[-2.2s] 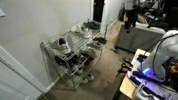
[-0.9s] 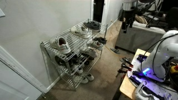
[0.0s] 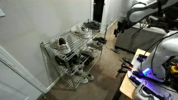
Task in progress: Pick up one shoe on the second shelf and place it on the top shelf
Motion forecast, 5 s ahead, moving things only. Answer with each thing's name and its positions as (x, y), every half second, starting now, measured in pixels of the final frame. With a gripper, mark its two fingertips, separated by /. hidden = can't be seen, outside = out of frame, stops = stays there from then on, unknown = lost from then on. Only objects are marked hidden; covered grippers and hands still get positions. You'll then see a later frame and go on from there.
gripper: (122, 33)/(116, 37) (122, 35)/(116, 39) (122, 35)/(116, 39) (122, 35)/(116, 39) (119, 36)/(113, 39) (116, 41)/(110, 43) (112, 44)/(106, 46) (110, 45)/(104, 46) (107, 45)/(101, 45) (106, 45)/(101, 44) (106, 46)/(100, 45)

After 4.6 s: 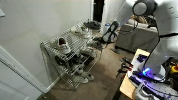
gray sneaker: (95, 45) (95, 45) (96, 45) (97, 45) (100, 46) (104, 47) (111, 48) (112, 52) (106, 57) (97, 51) (92, 37)
gripper: (106, 45)/(101, 44) (106, 47)/(100, 46) (104, 48)/(101, 48) (103, 48)/(102, 48) (105, 49)/(105, 49) (113, 48)/(112, 48) (121, 44)/(120, 45) (121, 46)/(120, 47) (116, 50)/(116, 51) (110, 45)/(109, 46) (107, 33)/(106, 33)

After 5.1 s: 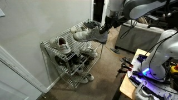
gray sneaker: (92, 36) (87, 35) (82, 35) (78, 37) (75, 40) (72, 40) stops
gripper: (106, 32)/(105, 33) (101, 35)/(100, 35) (94, 39)/(93, 39) (88, 42)/(87, 42) (83, 43)/(82, 43) (80, 41)/(79, 41) (79, 41)/(74, 40) (81, 39)/(72, 37) (84, 39)/(75, 37) (90, 39)/(80, 38) (92, 38)/(83, 38)

